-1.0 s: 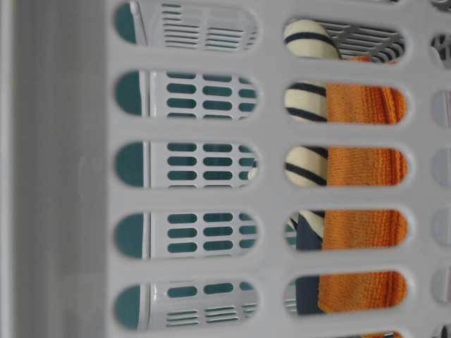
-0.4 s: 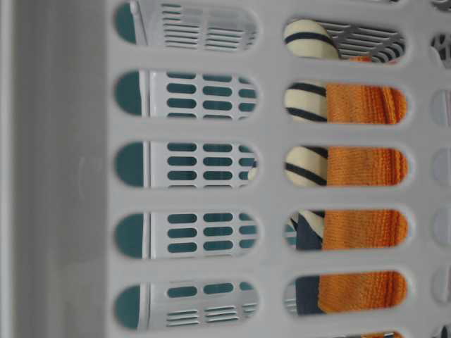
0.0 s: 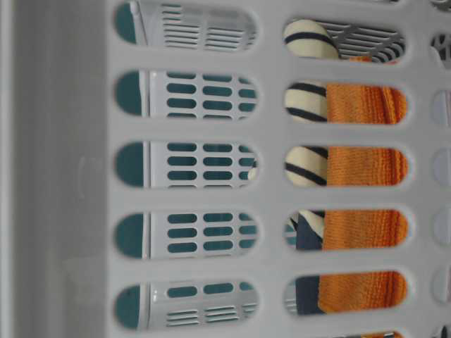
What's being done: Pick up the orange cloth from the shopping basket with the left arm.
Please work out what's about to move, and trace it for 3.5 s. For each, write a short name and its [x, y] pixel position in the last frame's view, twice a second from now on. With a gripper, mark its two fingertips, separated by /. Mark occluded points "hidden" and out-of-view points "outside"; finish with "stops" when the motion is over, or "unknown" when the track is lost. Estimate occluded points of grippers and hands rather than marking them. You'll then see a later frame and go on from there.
black robot gripper: outside [232, 217]/[231, 230] [328, 184]/[314, 207] [387, 190]/[407, 209] [392, 190]/[400, 204] outside outside outside

